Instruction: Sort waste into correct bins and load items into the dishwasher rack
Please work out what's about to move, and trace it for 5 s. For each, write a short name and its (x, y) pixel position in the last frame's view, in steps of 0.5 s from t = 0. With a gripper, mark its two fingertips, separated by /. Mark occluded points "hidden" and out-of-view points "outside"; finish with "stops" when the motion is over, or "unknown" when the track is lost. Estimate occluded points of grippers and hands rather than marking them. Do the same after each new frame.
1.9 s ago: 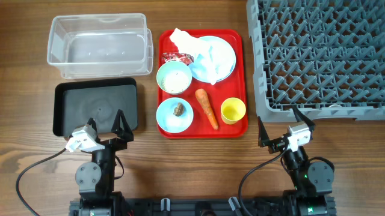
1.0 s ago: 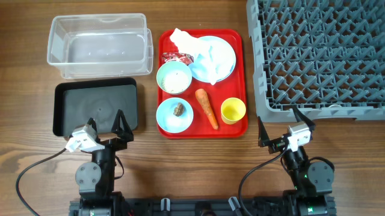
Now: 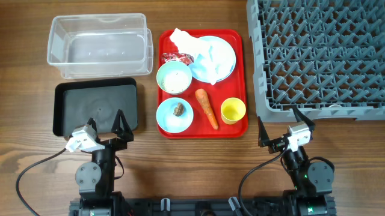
robot's left gripper: (93, 119)/(119, 111) (93, 119)/(119, 111) (92, 119)/(118, 111) (90, 113)/(117, 107) (89, 93)/(121, 89) (116, 46)/(152, 48) (150, 32)/(182, 35) (166, 21)/(195, 24) (173, 30)/(199, 33) (175, 51)/(195, 54) (178, 54)/(191, 55)
robot's right gripper: (259, 117)/(292, 107) (259, 117)/(292, 107) (259, 117)/(292, 106) (256, 118)/(290, 104) (261, 112)/(297, 97) (257, 83)/(291, 65) (265, 49)/(298, 38) (261, 48)/(291, 41) (262, 47)/(289, 40) stops

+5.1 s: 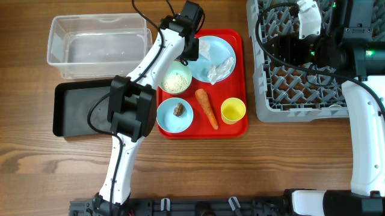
robot's left gripper: (178, 55)/(191, 55) (183, 55)/(188, 55) (186, 54)/(186, 54) (186, 43)/(186, 43) (177, 24)/(188, 24) (156, 45)/(168, 41) (164, 43)/(187, 40) (176, 51)/(196, 51) (186, 50)/(192, 50) (188, 50)/(191, 50) (191, 45)/(191, 45)

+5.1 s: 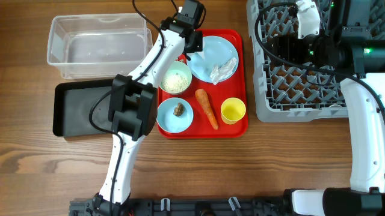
large white napkin: (191, 43) (142, 14) (104, 50) stops
red candy wrapper: (170, 54) (168, 53) (168, 53) (168, 53) (168, 53) (168, 53) (169, 54) (171, 54) (172, 52) (169, 44) (141, 37)
robot's left gripper: (191, 44)/(191, 44) (129, 13)/(129, 13) (96, 40)/(122, 28) (126, 40)/(151, 30) (163, 40)/(185, 35) (164, 50)/(180, 45) (163, 60)/(180, 52) (169, 55)/(172, 54) (171, 51)/(171, 51) (168, 30)/(168, 30) (131, 26)/(131, 26)

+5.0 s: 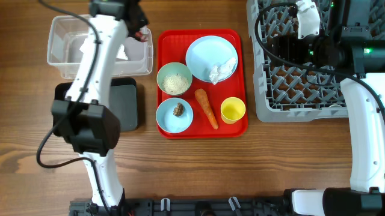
red candy wrapper: (140, 36) (129, 40) (132, 44) (131, 45) (131, 45) (131, 45) (131, 45) (131, 45) hidden (131, 45) (131, 45)
small crumpled white tissue: (223, 71) (223, 71) (223, 71) (223, 71) (222, 71) (221, 71) (204, 59) (179, 41) (136, 45) (120, 53) (120, 54)
robot's left gripper: (127, 27)/(127, 27) (96, 33)/(119, 18) (160, 26)/(187, 27) (200, 61)/(224, 73) (205, 61)/(228, 72) (216, 69)/(220, 71) (217, 66)/(217, 66) (176, 25)/(176, 25) (112, 28)/(116, 27) (109, 37)/(135, 30) (170, 58)/(194, 61)
robot's right gripper: (264, 48)/(287, 42) (264, 47)/(287, 42) (264, 48)/(287, 42) (273, 44)/(301, 40) (274, 44)/(303, 41) stops

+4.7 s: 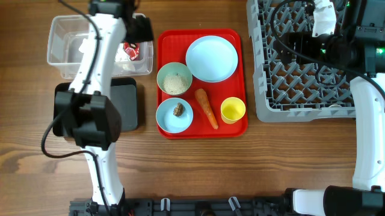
pale green bowl: (174, 79) (174, 79) (176, 79) (177, 79) (180, 77) (179, 74) (178, 73) (177, 73) (177, 73) (176, 69) (172, 68)
white rice: (175, 84) (175, 84) (176, 84) (178, 83) (181, 81) (180, 79) (180, 78) (179, 78) (178, 78) (177, 75) (173, 73)
robot's left gripper: (123, 41)/(149, 38) (182, 61)/(204, 65) (192, 73)/(200, 74) (194, 76)/(196, 76) (196, 72)/(198, 72) (196, 72)/(197, 72) (196, 72)/(196, 72) (192, 75)/(196, 76) (193, 77)/(193, 77) (192, 77)/(192, 77) (192, 62)/(192, 62)

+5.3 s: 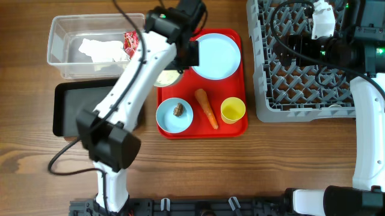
pale green bowl: (165, 70) (120, 80) (125, 100) (118, 96) (112, 92) (116, 102) (116, 97) (117, 90) (112, 83) (106, 79) (103, 75)
white rice: (167, 75) (120, 83) (125, 101) (115, 99) (105, 97) (109, 107) stops
robot's left gripper: (182, 65)/(182, 65) (135, 70)/(135, 70) (137, 89)/(137, 89) (121, 87)/(122, 87) (115, 81)/(115, 81) (112, 93)/(112, 93) (113, 87)/(113, 87) (112, 78)/(112, 78) (98, 73)/(98, 73) (92, 69)/(92, 69) (89, 65)/(89, 65)

